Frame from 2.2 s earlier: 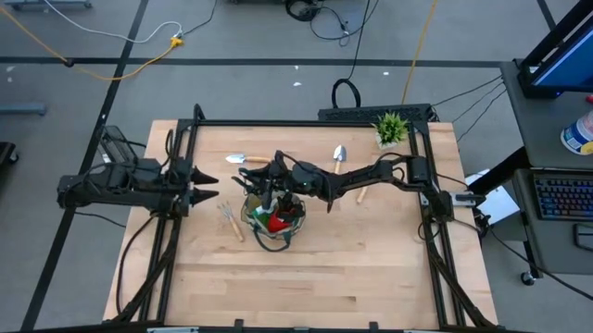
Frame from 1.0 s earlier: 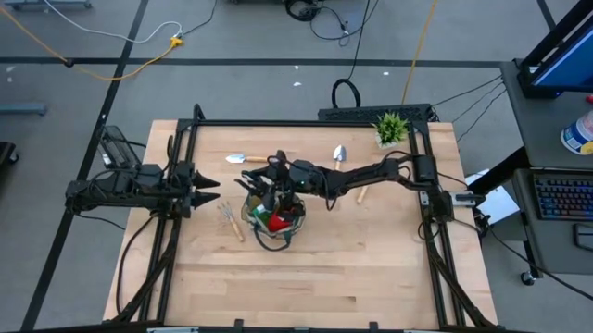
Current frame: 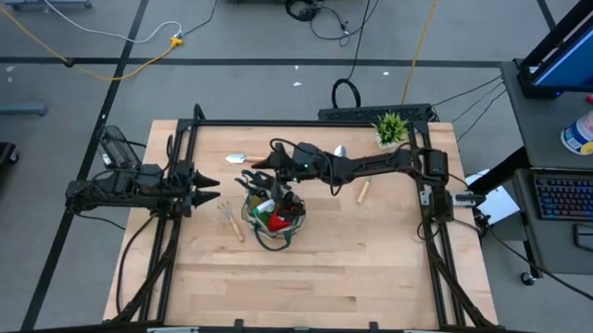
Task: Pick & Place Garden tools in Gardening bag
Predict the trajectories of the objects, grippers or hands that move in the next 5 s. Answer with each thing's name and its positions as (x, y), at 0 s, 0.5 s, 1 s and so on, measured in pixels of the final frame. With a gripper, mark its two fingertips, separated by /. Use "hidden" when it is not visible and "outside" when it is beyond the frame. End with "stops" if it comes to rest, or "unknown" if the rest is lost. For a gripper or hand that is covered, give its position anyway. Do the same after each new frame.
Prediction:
robot's left gripper: (220, 184)/(220, 194) (220, 184)/(220, 194) (220, 182)/(221, 192) (220, 182)/(221, 192) (220, 181)/(221, 191) (221, 182)/(221, 192) (222, 184)/(222, 194) (232, 189)/(234, 198) (234, 185)/(238, 194) (235, 188)/(238, 197) (234, 182)/(238, 191)
robot's right gripper: (249, 179)/(251, 166) (250, 177)/(252, 164) (248, 180)/(249, 168) (247, 179)/(248, 166) (247, 183)/(248, 172) (244, 179)/(245, 174) (244, 179)/(245, 171) (247, 174)/(248, 169) (246, 179)/(247, 177) stops

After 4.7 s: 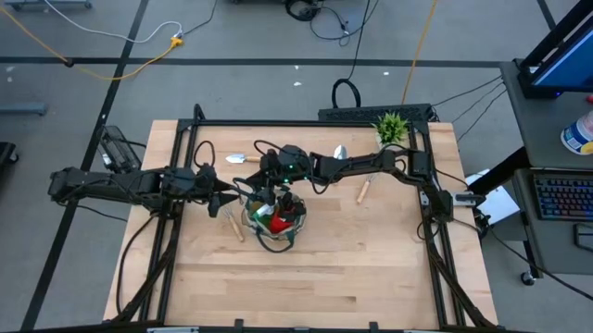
teal-handled pruning shears: (253, 191) (254, 191) (253, 190) (253, 190) (252, 190) (251, 190) (250, 188) (253, 188) (249, 179) (243, 176) (251, 183)
robot's left gripper: (235, 188)/(238, 197) (234, 176)/(239, 185) (234, 177)/(239, 185) (228, 179)/(233, 186) (228, 183)/(229, 197) (232, 179)/(235, 192) (237, 181)/(238, 194) (242, 178)/(242, 182) (240, 165)/(240, 168) (230, 165)/(231, 168) (224, 170)/(223, 174)
robot's right gripper: (246, 181)/(246, 181) (245, 181)/(245, 181) (245, 180)/(245, 180) (245, 180)/(245, 180) (245, 180)/(245, 180) (245, 177)/(245, 177) (245, 175)/(245, 175) (244, 173)/(244, 173) (244, 173)/(244, 173) (254, 156)/(254, 156) (284, 143)/(284, 143)

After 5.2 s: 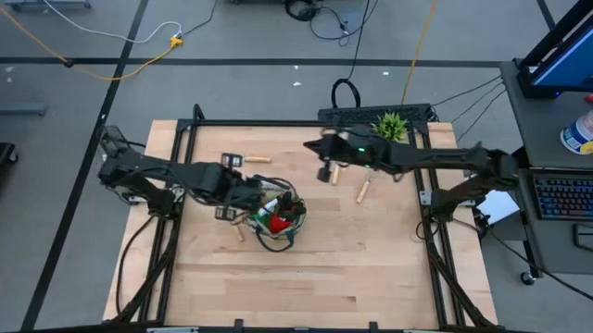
teal-handled pruning shears: (258, 188) (264, 179) (264, 171) (265, 163) (251, 169) (238, 180) (242, 187) (245, 191) (248, 190) (251, 191) (253, 191)
robot's left gripper: (232, 180)/(232, 184) (245, 176)/(245, 180) (246, 122)/(244, 124) (250, 137)/(248, 138) (233, 155)/(230, 154) (231, 169)/(228, 167) (233, 173)/(231, 172) (239, 178)/(236, 177) (241, 174)/(235, 173) (242, 170)/(235, 169) (217, 147)/(217, 151)
robot's right gripper: (303, 144)/(303, 144) (328, 152)/(328, 152) (330, 152)/(330, 152) (330, 152)/(330, 152) (331, 148)/(331, 148) (334, 142)/(334, 142) (334, 142)/(334, 142) (334, 143)/(334, 143) (332, 147)/(332, 147) stops

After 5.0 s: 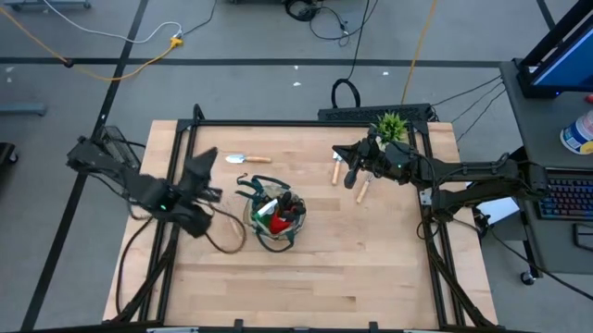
robot's left gripper: (217, 147)/(217, 151) (220, 158)/(227, 168) (225, 180)/(232, 185) (232, 190)/(240, 193) (235, 190)/(244, 192) (238, 187)/(248, 189) (246, 185)/(249, 185) (254, 190)/(255, 190) (252, 185)/(254, 187) (246, 177)/(251, 182) (219, 151)/(226, 154)

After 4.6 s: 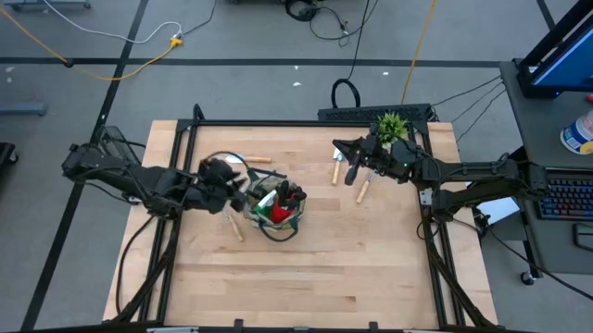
wooden-handled trowel: (248, 159) (248, 159) (248, 159) (248, 159) (248, 159) (248, 159) (247, 159) (243, 155) (235, 138) (230, 119) (243, 124)
robot's left gripper: (242, 173)/(247, 178) (218, 148)/(225, 151) (229, 138)/(235, 141) (245, 142)/(249, 146) (250, 151)/(253, 157) (250, 155)/(252, 167) (248, 160)/(249, 169) (246, 159)/(247, 162) (225, 125)/(227, 127) (230, 114)/(233, 115) (247, 124)/(247, 126)

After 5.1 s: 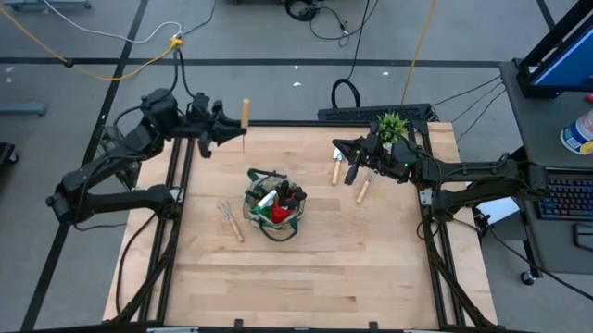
wooden-handled trowel: (245, 125) (224, 160) (227, 174) (250, 170) (293, 165) (298, 157) (297, 156) (296, 155) (298, 153) (296, 154) (279, 168)
robot's left gripper: (247, 127)/(246, 130) (233, 157)/(229, 161) (219, 190)/(214, 195) (251, 168)/(248, 173) (297, 162)/(298, 166) (299, 154)/(301, 157) (296, 153)/(298, 157) (296, 153)/(298, 157) (294, 153)/(297, 159) (252, 148)/(259, 160) (230, 149)/(237, 160)
robot's right gripper: (332, 141)/(332, 141) (332, 141)/(332, 141) (332, 141)/(332, 141) (328, 151)/(328, 151) (325, 159)/(326, 151) (303, 154)/(308, 136) (287, 146)/(293, 130) (288, 143)/(291, 136) (289, 143)/(290, 140) (288, 145)/(289, 141) (273, 159)/(273, 155)

